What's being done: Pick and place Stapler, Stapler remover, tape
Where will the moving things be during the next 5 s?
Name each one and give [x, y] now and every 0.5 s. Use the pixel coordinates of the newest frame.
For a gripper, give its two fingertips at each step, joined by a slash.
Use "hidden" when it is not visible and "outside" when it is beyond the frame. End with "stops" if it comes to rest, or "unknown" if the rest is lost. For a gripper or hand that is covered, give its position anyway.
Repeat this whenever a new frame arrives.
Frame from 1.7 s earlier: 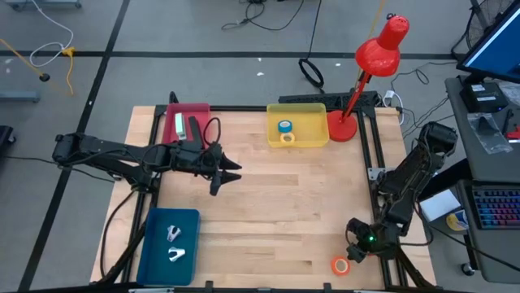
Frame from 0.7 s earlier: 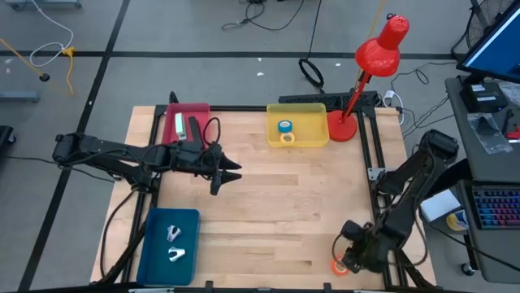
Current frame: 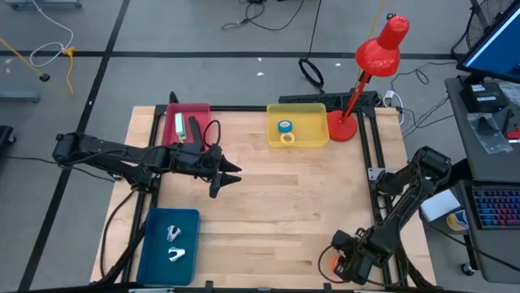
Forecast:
orange tape roll: [340, 265] [340, 264] [339, 259] [331, 238] [307, 175] [300, 120] hidden hidden [313, 128] stops
robot's left gripper: [242, 170]/[242, 179] [242, 168]/[243, 177] [242, 168]/[243, 177] [242, 166]/[243, 174] [242, 163]/[243, 170] [241, 159]/[243, 167] [240, 154]/[243, 161] [239, 149]/[243, 156] stops
robot's right gripper: [343, 263]/[348, 255] [346, 260]/[351, 252] [341, 251]/[345, 244] [335, 230]/[336, 229] [307, 175]/[308, 173] [305, 110]/[307, 110] [305, 118]/[307, 117] [303, 123]/[307, 121] [304, 118]/[310, 115] [304, 153]/[308, 149] [351, 207]/[353, 202]

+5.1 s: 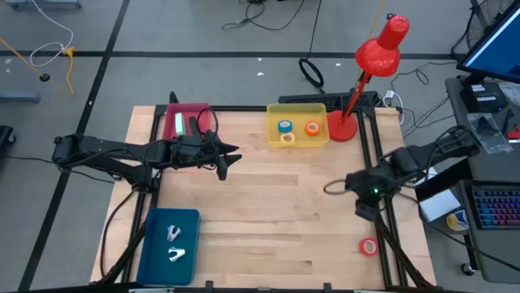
robot's right gripper: [355, 213]/[357, 207] [369, 232]/[369, 225] [367, 248]/[368, 241] [366, 248]/[367, 244] [368, 249]/[369, 246] [366, 249]/[366, 247] [363, 250]/[363, 247] [367, 237]/[367, 234] [368, 242]/[367, 239] [363, 241]/[362, 238] [364, 239]/[365, 234]

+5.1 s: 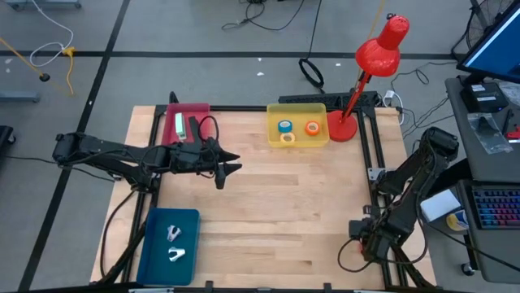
red tape roll: [368, 247] [369, 245] [365, 242] [359, 238] [348, 220] [330, 184] [312, 147] [301, 126] [301, 130] stops
robot's left gripper: [240, 157]/[243, 165] [240, 157]/[243, 165] [240, 158]/[243, 166] [239, 155]/[243, 163] [239, 155]/[243, 163] [239, 154]/[242, 163] [238, 151]/[242, 159] [238, 151]/[242, 159] [238, 149]/[242, 157] [237, 146]/[242, 154] [224, 143]/[226, 151]
robot's right gripper: [365, 240]/[365, 233] [373, 249]/[371, 235] [370, 242]/[369, 230] [364, 234]/[365, 228] [337, 226]/[337, 224] [299, 154]/[300, 153] [307, 120]/[308, 119] [306, 126]/[307, 125] [305, 131]/[307, 129] [303, 130]/[308, 126] [300, 133]/[304, 129]

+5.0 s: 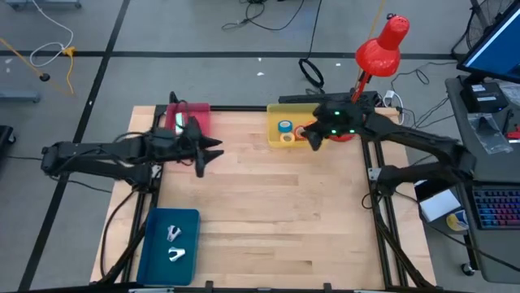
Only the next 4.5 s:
robot's left gripper: [224, 143]/[226, 151] [213, 148]/[214, 157] [205, 151]/[206, 161] [197, 153]/[197, 163] [200, 156]/[199, 165] [199, 158]/[198, 168] [200, 163]/[200, 171] stops
robot's right gripper: [300, 133]/[304, 129] [316, 142]/[317, 135] [327, 154]/[328, 148] [337, 155]/[338, 149] [330, 155]/[331, 150] [326, 155]/[327, 150] stops

